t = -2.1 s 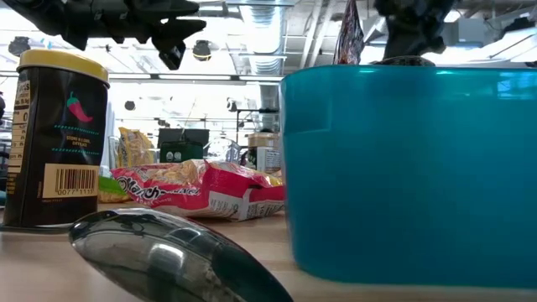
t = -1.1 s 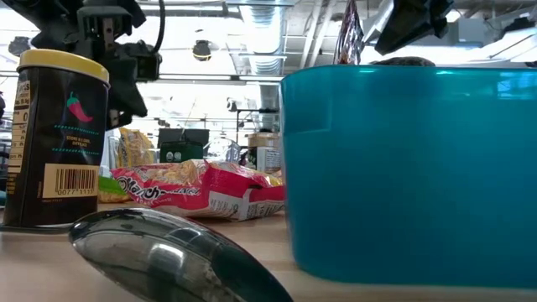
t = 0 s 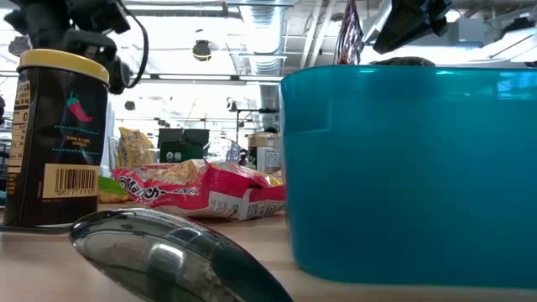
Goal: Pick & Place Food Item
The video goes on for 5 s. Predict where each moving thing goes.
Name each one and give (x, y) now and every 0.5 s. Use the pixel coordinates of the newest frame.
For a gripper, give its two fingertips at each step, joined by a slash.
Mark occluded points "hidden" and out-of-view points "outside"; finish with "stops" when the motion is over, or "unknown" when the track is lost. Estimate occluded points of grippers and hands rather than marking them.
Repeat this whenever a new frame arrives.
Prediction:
green noodle packet: (86, 186) (86, 186) (86, 186) (86, 186) (86, 186) (86, 186) (90, 186) (94, 185) (97, 185) stops
robot's left gripper: (95, 136)/(95, 136) (72, 124)/(72, 124) (53, 145)/(53, 145) (44, 150)/(39, 147) (30, 168)/(17, 166) (40, 179)/(28, 178) (64, 175)/(58, 174) (57, 173)/(51, 169) (46, 173)/(36, 165) (53, 173)/(47, 170) (63, 172)/(59, 170)

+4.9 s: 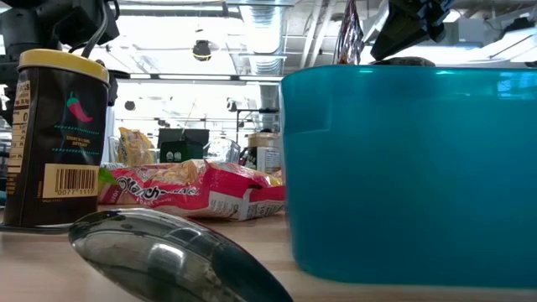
green noodle packet: (99, 184) (99, 184) (101, 182) (103, 181) (105, 179) (107, 170) (115, 158) (137, 129) (170, 81) (199, 49) (195, 61)
robot's left gripper: (62, 172)/(57, 171) (69, 172)/(59, 169) (70, 194)/(59, 192) (69, 194)/(63, 193) (68, 193)/(68, 193) (81, 174)/(81, 174) (92, 148)/(92, 148) (95, 126)/(95, 126) (122, 85)/(122, 85) (169, 50)/(169, 50) (172, 41)/(172, 41)

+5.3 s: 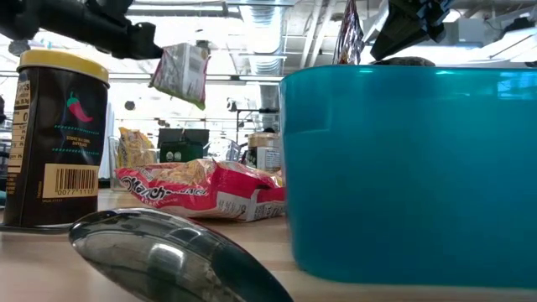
green noodle packet: (181, 75) (174, 96) (167, 118) (161, 136) (161, 139) (161, 142) (160, 147) stops
robot's left gripper: (166, 53)/(166, 53) (157, 78)/(157, 78) (151, 97)/(151, 97) (150, 110)/(150, 110) (150, 113)/(150, 113) (148, 116)/(148, 116) (148, 124)/(148, 124) (147, 124)/(148, 125) (146, 124)/(151, 126) (147, 113)/(154, 114) (149, 117)/(155, 119)

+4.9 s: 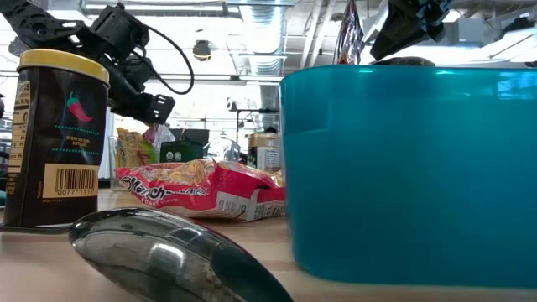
green noodle packet: (159, 149) (161, 151) (162, 151) (162, 153) (161, 161) stops
robot's left gripper: (149, 116)/(155, 118) (150, 120)/(159, 123) (146, 120)/(159, 124) (146, 115)/(161, 117) (149, 107)/(163, 105) (170, 94)/(179, 90) (188, 105)/(191, 102) (197, 94)/(197, 93) (197, 76)/(197, 76) (199, 51)/(199, 51) (190, 74)/(190, 74)

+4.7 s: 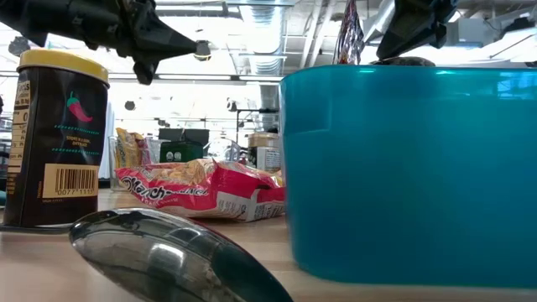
robot's left gripper: (197, 47)/(197, 47) (187, 83)/(187, 83) (187, 111)/(186, 111) (185, 104)/(185, 104) (181, 119)/(181, 119) (179, 130)/(178, 130) (181, 131)/(175, 131) (184, 131)/(172, 130) (186, 135)/(172, 134) (184, 161)/(168, 162) (177, 167)/(161, 167)

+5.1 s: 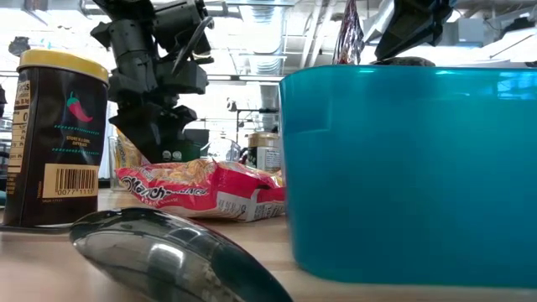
dark green box: (180, 164) (179, 164) (178, 164) (178, 164) (178, 164) (179, 164) (182, 163) (184, 163) (202, 127) (245, 85) (268, 83)
robot's left gripper: (176, 167)/(161, 167) (173, 167)/(163, 167) (174, 167)/(165, 166) (174, 167)/(165, 166) (174, 167)/(165, 166) (174, 166)/(165, 166) (180, 164)/(172, 164) (180, 164)/(172, 164) (199, 127)/(194, 123) (236, 88)/(233, 81) (265, 89)/(263, 81)
robot's right gripper: (376, 59)/(378, 62) (375, 59)/(377, 62) (374, 58)/(376, 61) (374, 57)/(376, 61) (374, 58)/(376, 61) (373, 57)/(375, 60) (373, 57)/(375, 60) (373, 57)/(375, 60) (351, 68)/(353, 71) (347, 66)/(349, 69) (344, 68)/(346, 71)

